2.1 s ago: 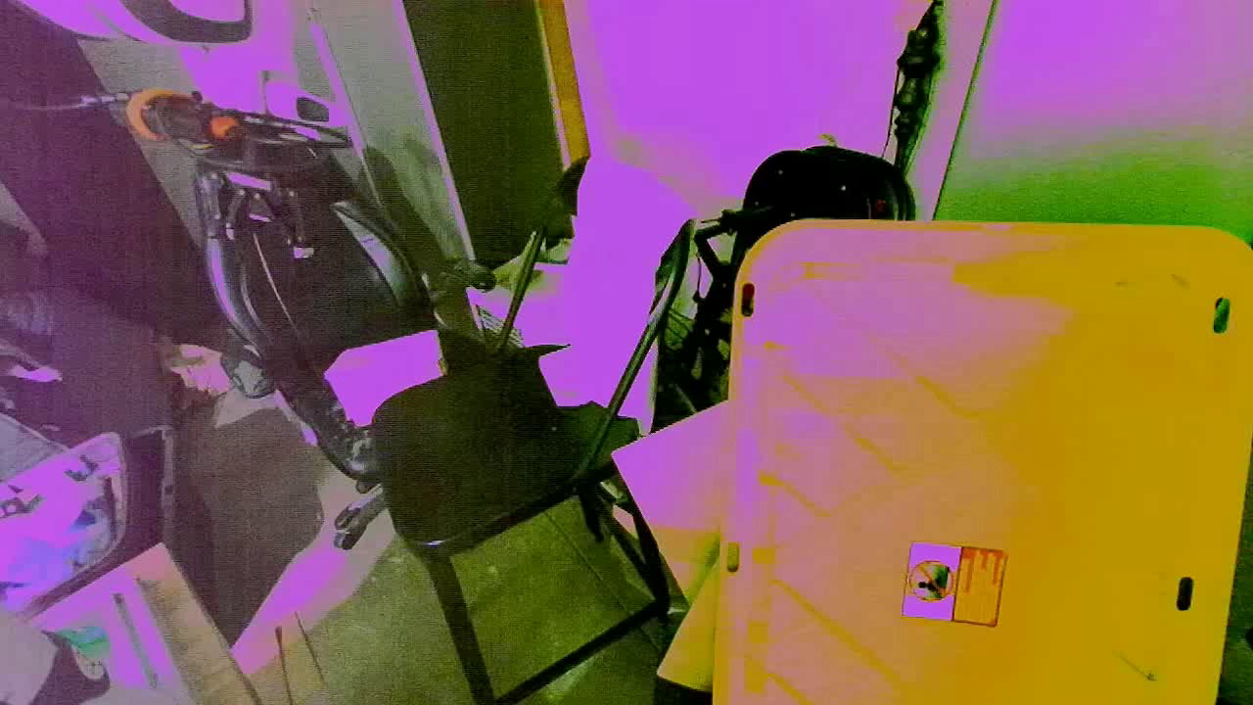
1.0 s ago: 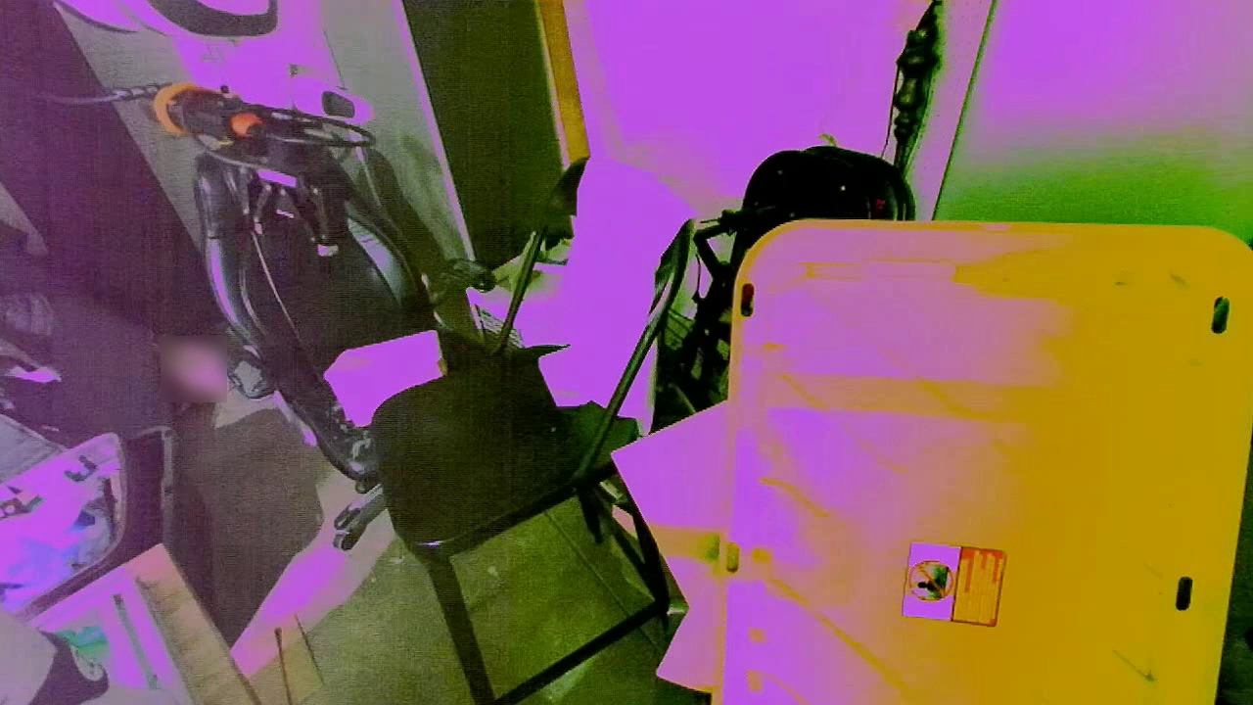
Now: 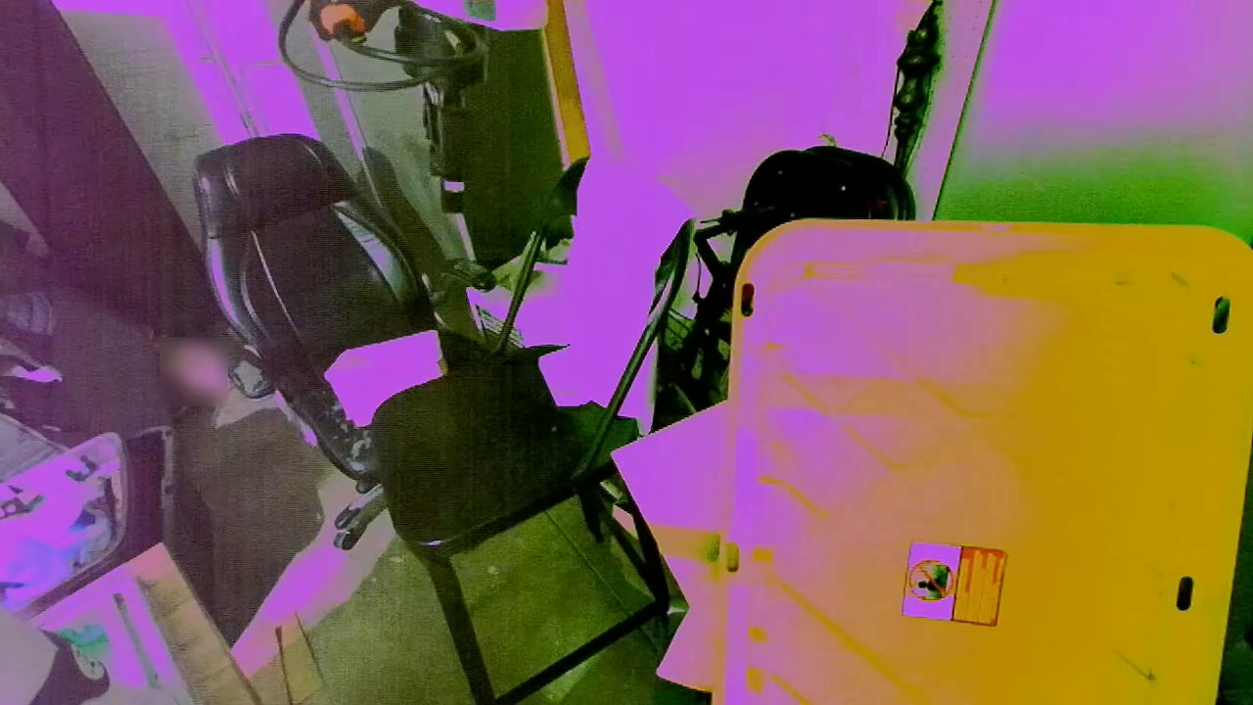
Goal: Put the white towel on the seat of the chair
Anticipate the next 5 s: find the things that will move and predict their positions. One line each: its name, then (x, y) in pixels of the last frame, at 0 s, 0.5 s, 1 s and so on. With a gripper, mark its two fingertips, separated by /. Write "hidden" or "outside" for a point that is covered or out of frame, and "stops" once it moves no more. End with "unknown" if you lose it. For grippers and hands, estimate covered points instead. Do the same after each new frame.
gripper: (456, 212)/(445, 179) (490, 186)/(499, 149) (497, 179)/(506, 140) (522, 188)/(550, 157) (585, 188)/(626, 160) (623, 191)/(669, 166) (631, 193)/(677, 171) (626, 191)/(665, 172) (627, 192)/(648, 183) (632, 189)/(646, 183) (636, 167)/(638, 166)

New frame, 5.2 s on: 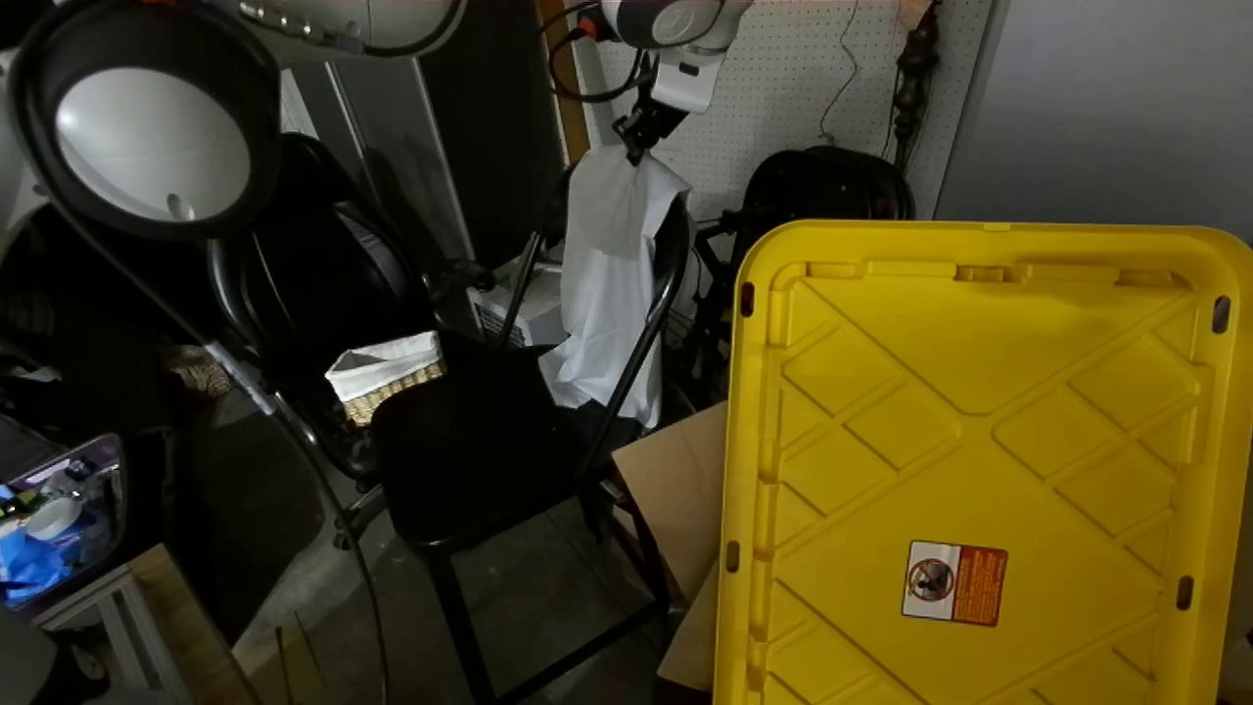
white towel: (613, 286) (600, 281) (548, 264) (485, 280) (470, 308) (478, 334) (486, 361) (491, 366) (499, 376) (504, 387) (507, 395)
gripper: (635, 165)/(638, 164) (612, 167)/(614, 165) (525, 154)/(527, 153) (455, 155)/(457, 154) (457, 185)/(459, 184) (463, 261)/(465, 261) (481, 281)/(484, 282) (485, 284)/(487, 284) (497, 303)/(499, 303) (497, 331)/(498, 330) (502, 353)/(504, 352)

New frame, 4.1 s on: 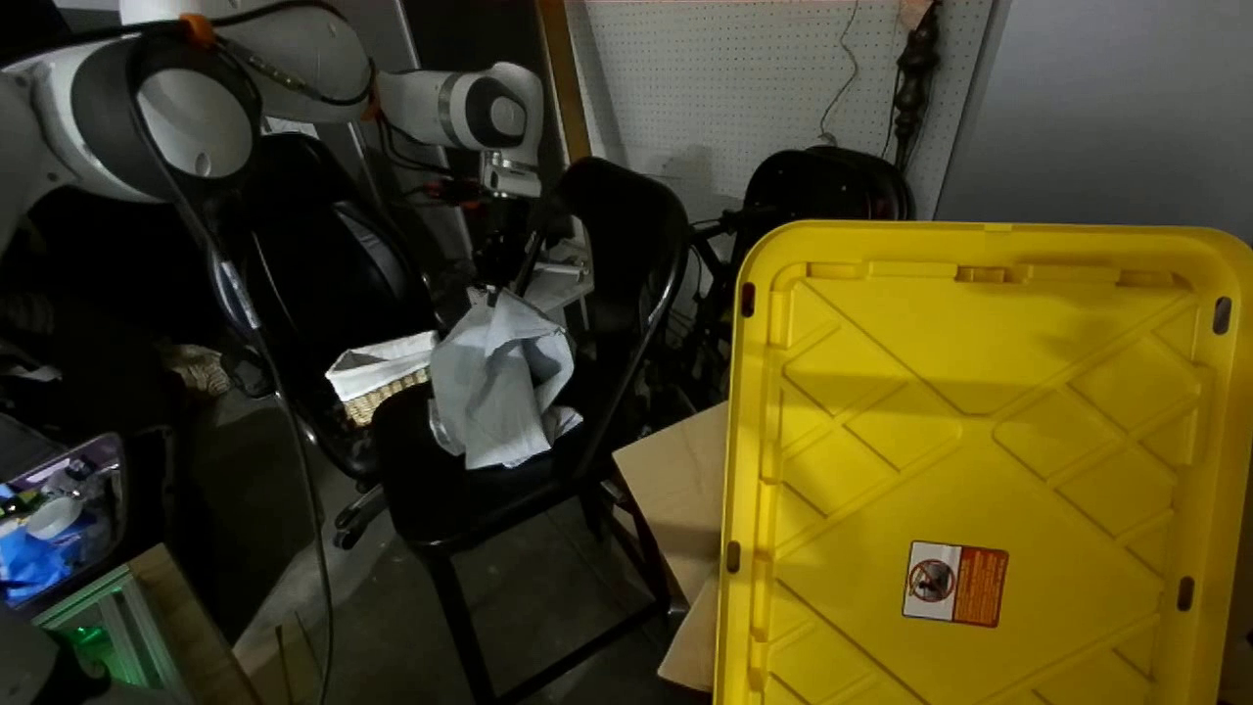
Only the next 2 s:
gripper: (497, 308)/(498, 307) (499, 339)/(501, 339) (502, 353)/(507, 351) (468, 312)/(483, 310) (452, 268)/(463, 280)

